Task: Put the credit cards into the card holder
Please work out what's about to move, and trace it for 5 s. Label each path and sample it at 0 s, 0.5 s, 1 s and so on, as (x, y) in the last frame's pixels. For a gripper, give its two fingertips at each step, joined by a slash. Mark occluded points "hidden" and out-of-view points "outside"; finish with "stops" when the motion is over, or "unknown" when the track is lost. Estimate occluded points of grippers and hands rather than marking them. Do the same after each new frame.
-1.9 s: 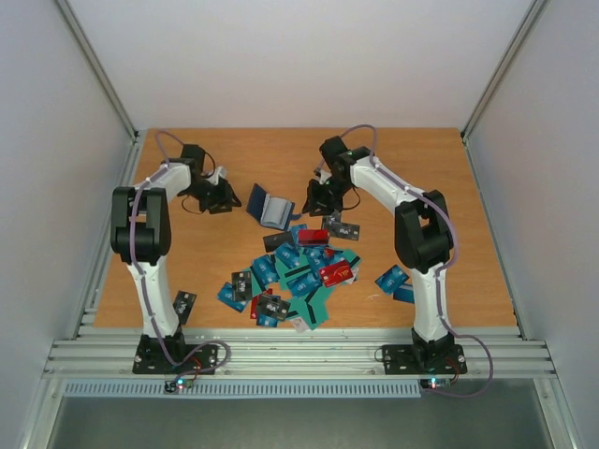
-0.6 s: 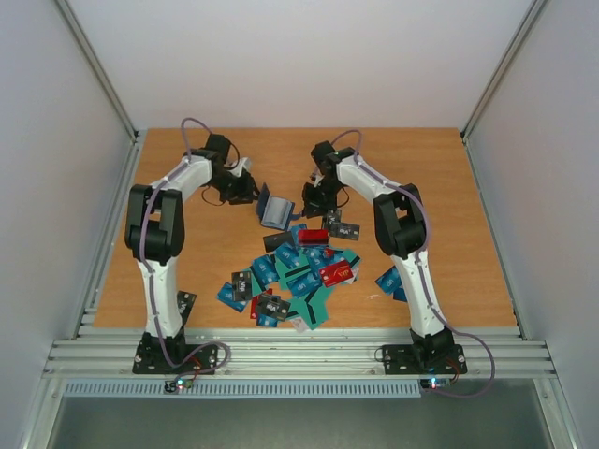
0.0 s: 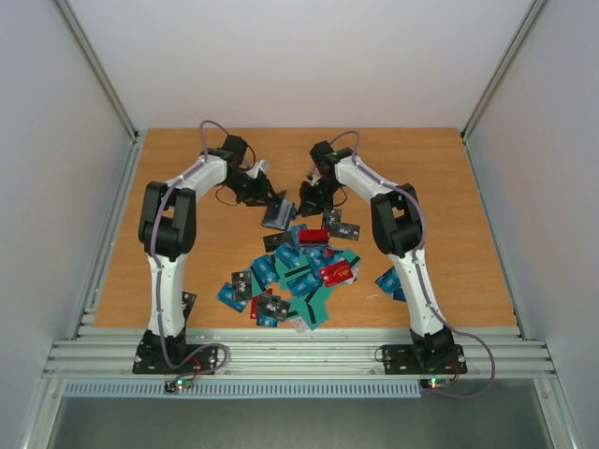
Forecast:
robot's left gripper: (273, 204)/(280, 201) (278, 209)/(283, 207) (277, 212)/(286, 212) (276, 213)/(283, 213) stops
robot's right gripper: (297, 215)/(300, 215) (295, 216)/(297, 216) (294, 217)/(295, 218) (289, 211)/(290, 212) (288, 210)/(289, 211) (288, 213)/(289, 213) (286, 213)/(287, 214) (283, 213)/(285, 213) (282, 214)/(284, 215) (290, 214)/(293, 215) (301, 221)/(306, 223)

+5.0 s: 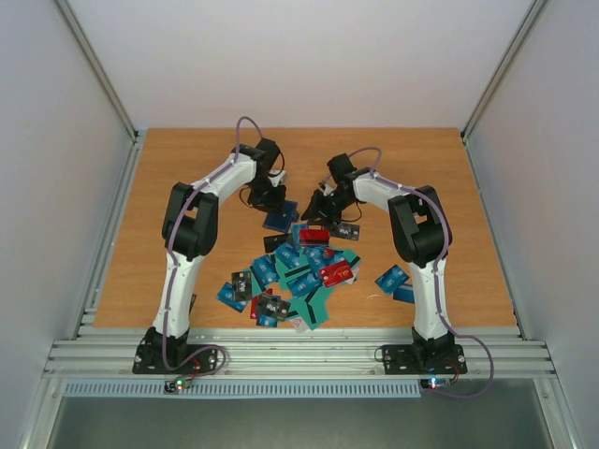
robot's left gripper: (278, 215)/(283, 215) (268, 214)/(284, 216) (259, 222)/(279, 223) (265, 220)/(281, 222) (269, 220)/(282, 223) stops
robot's right gripper: (301, 221)/(306, 222) (299, 219)/(304, 220) (298, 216)/(302, 217) (297, 216)/(301, 218) (294, 215)/(298, 217) (289, 214)/(292, 215) (295, 218)/(299, 219) (291, 214)/(294, 215) (287, 215)/(289, 215) stops

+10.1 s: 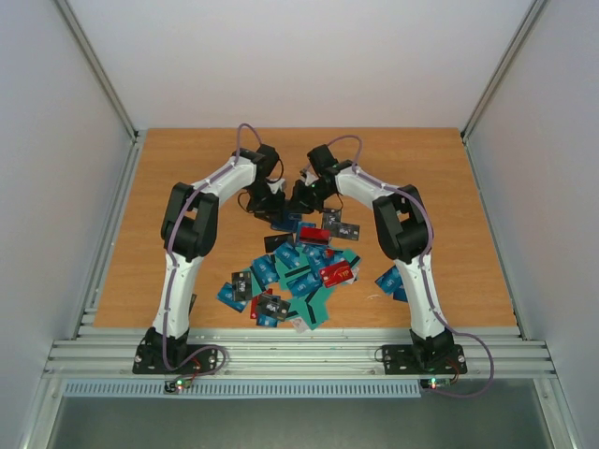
robot's right gripper: (286, 210)/(289, 210) (297, 221)/(301, 221) (295, 215)/(298, 215) (293, 216)/(296, 216) (290, 215)/(294, 216) (289, 213)/(292, 213) (290, 215)/(293, 215) (292, 216)/(295, 217) (291, 218)/(295, 218) stops

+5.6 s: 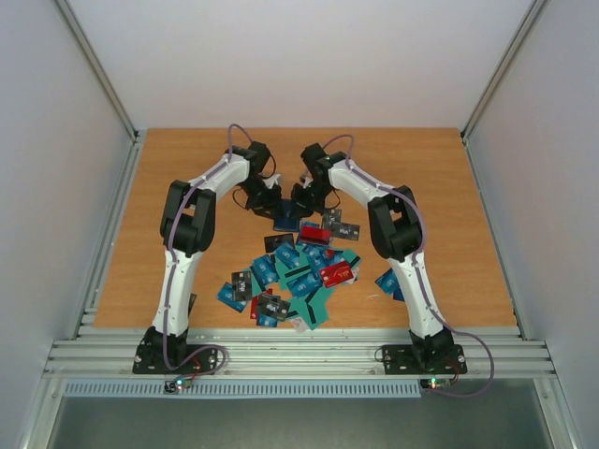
dark blue card holder: (286, 215) (287, 215) (287, 215) (289, 215) (290, 216) (291, 216) (292, 217) (296, 225) stops
robot's left gripper: (279, 219)/(286, 218) (279, 218)/(286, 217) (280, 219)/(286, 218) (282, 220)/(287, 220) (282, 220)/(288, 220) (282, 222)/(288, 222) (283, 222)/(288, 222) (287, 231)/(293, 230) stops
robot's right gripper: (290, 218)/(290, 218) (290, 217)/(290, 217) (290, 217)/(291, 217) (291, 219)/(291, 219) (292, 218)/(292, 218) (292, 217)/(292, 217) (292, 213)/(292, 213) (293, 205)/(293, 205) (308, 207)/(310, 207) (298, 216)/(301, 216) (305, 224)/(305, 224)

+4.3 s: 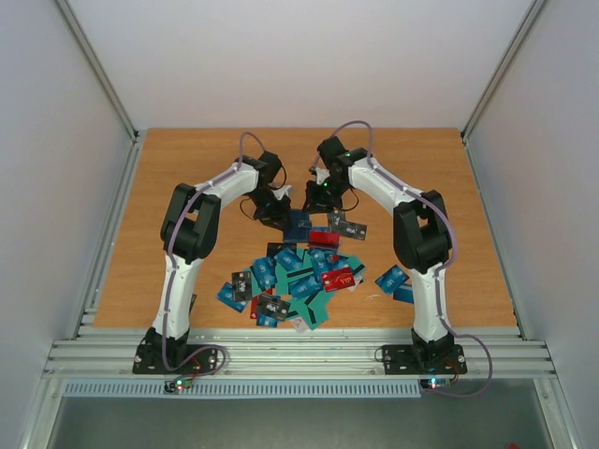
dark blue card holder: (296, 225) (296, 225) (296, 225) (296, 225) (296, 225) (295, 226) (294, 226) (293, 226) (292, 226) (289, 223) (279, 210)
robot's left gripper: (287, 231)/(293, 230) (287, 231)/(293, 230) (287, 231)/(293, 230) (287, 231)/(293, 230) (287, 231)/(293, 230) (286, 231)/(292, 231) (284, 231)/(290, 231) (284, 231)/(290, 231) (282, 232)/(288, 231) (282, 232)/(287, 230) (276, 219)/(280, 217)
robot's right gripper: (303, 213)/(307, 212) (301, 220)/(301, 220) (305, 224)/(305, 224) (301, 226)/(301, 226) (299, 226)/(299, 226) (297, 227)/(297, 227) (295, 227)/(295, 227) (295, 227)/(295, 227) (298, 225)/(298, 225) (298, 224)/(298, 224) (305, 193)/(305, 193)

